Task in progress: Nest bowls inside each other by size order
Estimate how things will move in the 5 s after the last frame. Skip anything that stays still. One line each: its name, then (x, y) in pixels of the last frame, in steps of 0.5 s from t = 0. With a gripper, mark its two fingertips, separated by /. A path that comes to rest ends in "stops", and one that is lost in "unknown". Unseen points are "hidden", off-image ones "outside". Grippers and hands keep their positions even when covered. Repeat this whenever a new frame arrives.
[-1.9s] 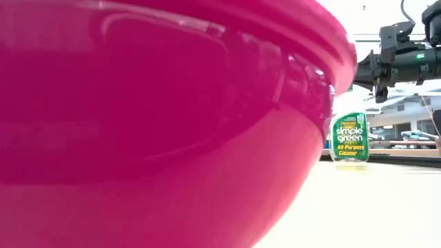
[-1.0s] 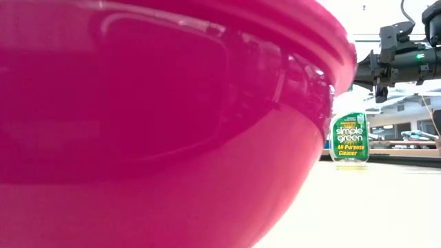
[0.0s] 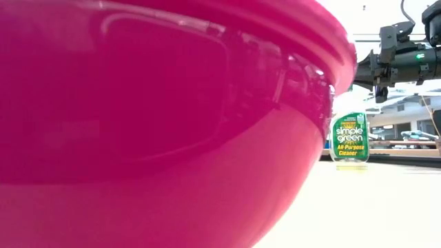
right gripper: (331, 73)/(332, 78) (331, 73)/(332, 78) (331, 69)/(332, 74) (320, 26)/(324, 33) outside outside outside outside outside outside outside

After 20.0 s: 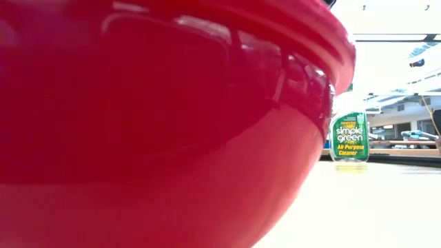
small pink bowl: (157, 118) (157, 118) (157, 118) (157, 118) (157, 118) (157, 118) (164, 119) (200, 123) (236, 127) (199, 96) (140, 66)
right gripper: outside outside outside outside outside outside outside outside (243, 58)/(247, 62) (203, 65)/(209, 69) (153, 65)/(158, 67)

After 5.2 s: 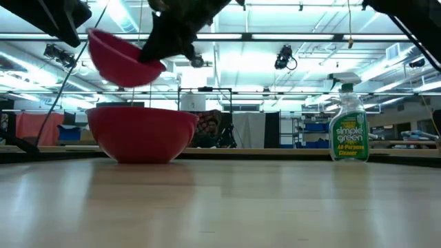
small pink bowl: (124, 59) (140, 76) (147, 110) hidden hidden hidden hidden hidden hidden hidden hidden
left gripper: (55, 35)/(78, 46) (76, 44)/(82, 43) (93, 51)/(97, 49) (104, 65)/(104, 63) (112, 80)/(107, 80) (135, 59)/(131, 52) (133, 35)/(128, 24) (121, 37)/(115, 25) (115, 43)/(108, 31) (114, 77)/(110, 74) (113, 77)/(110, 79)
right gripper: (138, 63)/(143, 65) (153, 76)/(157, 78) (164, 110)/(169, 112) (177, 104)/(183, 105) (190, 82)/(199, 82) (223, 54)/(230, 59) (272, 47)/(277, 56) (309, 62)/(313, 71) (325, 82)/(329, 92) (327, 88)/(331, 96) (330, 86)/(334, 96)

